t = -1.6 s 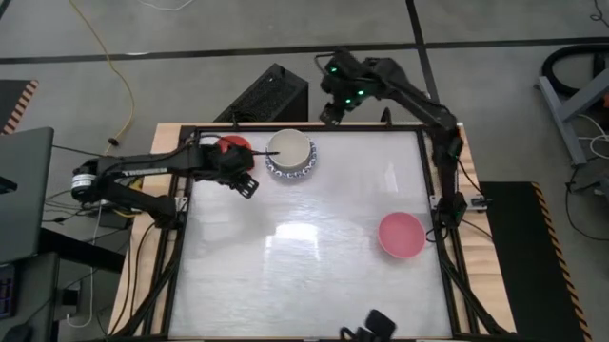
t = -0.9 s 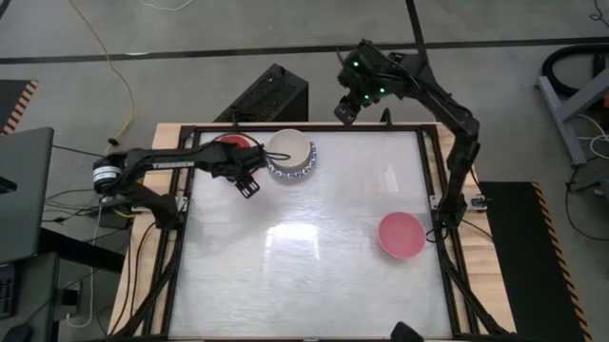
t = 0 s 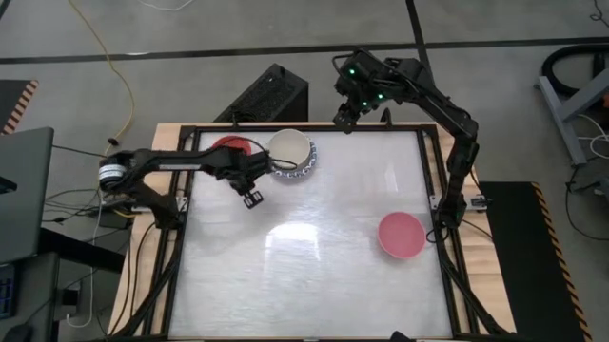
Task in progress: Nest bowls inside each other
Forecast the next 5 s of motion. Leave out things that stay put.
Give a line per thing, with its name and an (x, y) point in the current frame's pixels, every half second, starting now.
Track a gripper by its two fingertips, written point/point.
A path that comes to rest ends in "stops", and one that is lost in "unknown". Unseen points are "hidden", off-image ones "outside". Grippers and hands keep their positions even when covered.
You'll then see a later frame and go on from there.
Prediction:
red bowl: (231, 155) (231, 155) (231, 155) (233, 155) (244, 157) (253, 162) (261, 171) (268, 177) (274, 178) (279, 177) (282, 172)
robot's left gripper: (249, 187)/(249, 187) (240, 173)/(242, 177) (240, 167)/(246, 178) (244, 177)/(245, 180) (248, 175)/(248, 175) (254, 193)/(254, 193) (259, 194)/(259, 194) (263, 198)/(263, 198) (268, 195)/(268, 195) (271, 194)/(270, 195) (272, 188)/(269, 196)
robot's right gripper: (337, 116)/(344, 106) (337, 116)/(344, 106) (337, 117)/(344, 107) (338, 117)/(345, 107) (339, 115)/(346, 106) (325, 115)/(332, 106) (298, 159)/(304, 148) (284, 169)/(290, 159) (288, 163)/(294, 155) (292, 160)/(292, 159) (290, 159)/(291, 158)

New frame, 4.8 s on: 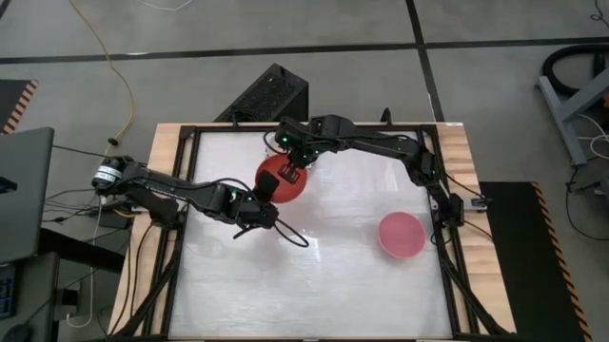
red bowl: (282, 179) (283, 162) (284, 145) (285, 132) (286, 134) (288, 139) (289, 140) (289, 143) (288, 147) (286, 151) (283, 155)
robot's left gripper: (272, 194)/(270, 199) (269, 179)/(266, 189) (252, 162)/(255, 174) (238, 148)/(246, 157) (229, 142)/(237, 148) (229, 144)/(237, 150) (228, 144)/(236, 149) (228, 144)/(236, 149) (227, 142)/(236, 148) (231, 143)/(239, 149) (242, 148)/(249, 156)
robot's right gripper: (292, 161)/(293, 160) (291, 157)/(291, 157) (292, 137)/(292, 137) (297, 120)/(297, 120) (297, 125)/(298, 125) (300, 129)/(301, 129) (301, 128)/(301, 128) (300, 127)/(301, 127) (299, 139)/(299, 139) (295, 142)/(299, 140) (287, 132)/(294, 126)

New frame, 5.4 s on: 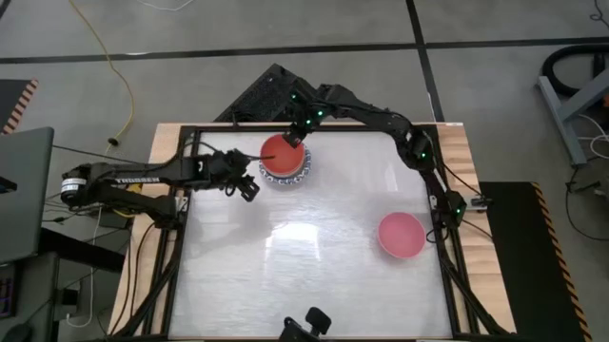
robot's left gripper: (249, 171)/(256, 177) (248, 177)/(256, 183) (249, 179)/(256, 184) (262, 184)/(266, 188) (271, 189)/(272, 189) (274, 174)/(274, 174) (275, 178)/(275, 178) (286, 199)/(288, 201) (290, 202)/(293, 207) stops
robot's right gripper: (291, 135)/(294, 131) (294, 132)/(294, 131) (294, 142)/(294, 142) (299, 121)/(299, 120) (339, 108)/(339, 108) (354, 127)/(354, 126) (384, 165)/(385, 164) (415, 203)/(425, 196) (405, 219)/(415, 209) (396, 218)/(403, 205) (391, 220)/(395, 206)

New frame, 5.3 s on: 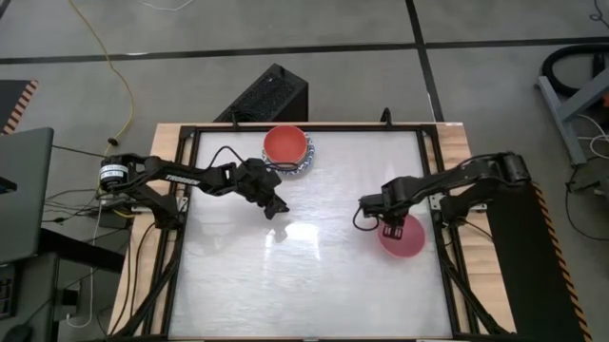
pink bowl: (402, 235) (389, 235) (359, 211) (329, 191) (303, 175) (287, 152) (283, 135) (285, 141) stops
robot's left gripper: (287, 206)/(290, 210) (286, 207)/(289, 210) (283, 197)/(285, 200) (262, 193)/(265, 196) (246, 192)/(251, 196) (245, 188)/(250, 192) (244, 184)/(249, 188) (244, 184)/(249, 188) (244, 184)/(249, 188) (250, 170)/(255, 173) (251, 160)/(257, 162)
robot's right gripper: (392, 220)/(394, 209) (390, 216)/(390, 215) (369, 193)/(369, 192) (330, 172)/(330, 171) (312, 163)/(312, 163) (293, 143)/(294, 143) (299, 125)/(299, 125) (299, 137)/(299, 137) (300, 139)/(302, 138) (297, 135)/(305, 131) (301, 129)/(309, 124)

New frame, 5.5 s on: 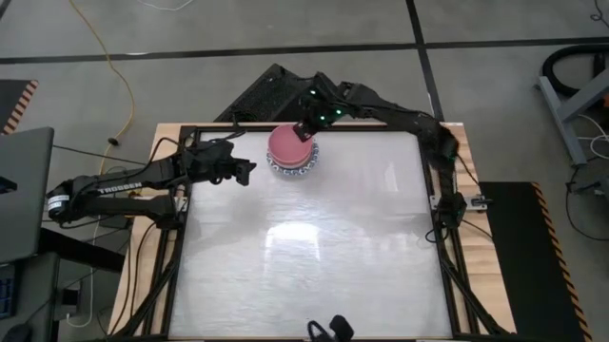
robot's left gripper: (251, 161)/(256, 164) (251, 161)/(257, 164) (252, 161)/(257, 164) (251, 161)/(257, 164) (264, 153)/(265, 157) (248, 131)/(249, 138) (250, 144)/(250, 151) (248, 135)/(249, 141) (245, 139)/(246, 145) (202, 128)/(203, 136) (205, 137)/(207, 144)
robot's right gripper: (300, 129)/(301, 129) (303, 131)/(303, 131) (300, 140)/(300, 140) (299, 138)/(299, 138) (333, 124)/(333, 123) (391, 142)/(391, 141) (349, 201)/(348, 199) (377, 176)/(376, 174) (406, 168)/(405, 166) (450, 176)/(448, 174) (473, 171)/(471, 169)

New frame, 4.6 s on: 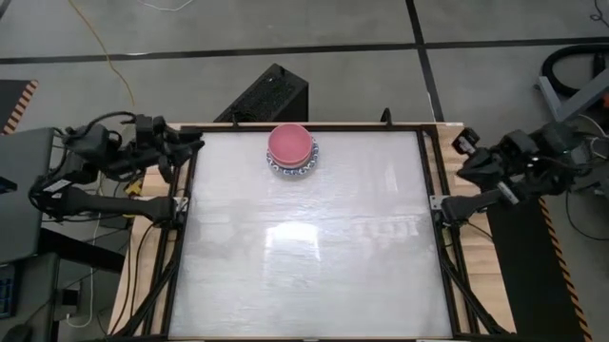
robot's left gripper: (203, 132)/(204, 140) (202, 137)/(204, 144) (194, 142)/(194, 149) (187, 143)/(187, 149) (206, 156)/(206, 160) (216, 162)/(216, 166) (227, 171)/(226, 177) (233, 184)/(232, 190) (240, 204)/(239, 210) (239, 209)/(237, 216) (235, 212)/(232, 221)
robot's right gripper: (453, 175)/(451, 173) (481, 168)/(479, 166) (478, 165)/(476, 163) (465, 171)/(464, 169) (452, 186)/(451, 184) (419, 201)/(418, 200) (416, 211)/(415, 209) (407, 202)/(406, 200) (401, 202)/(400, 200) (387, 204)/(386, 203) (381, 205)/(381, 203)

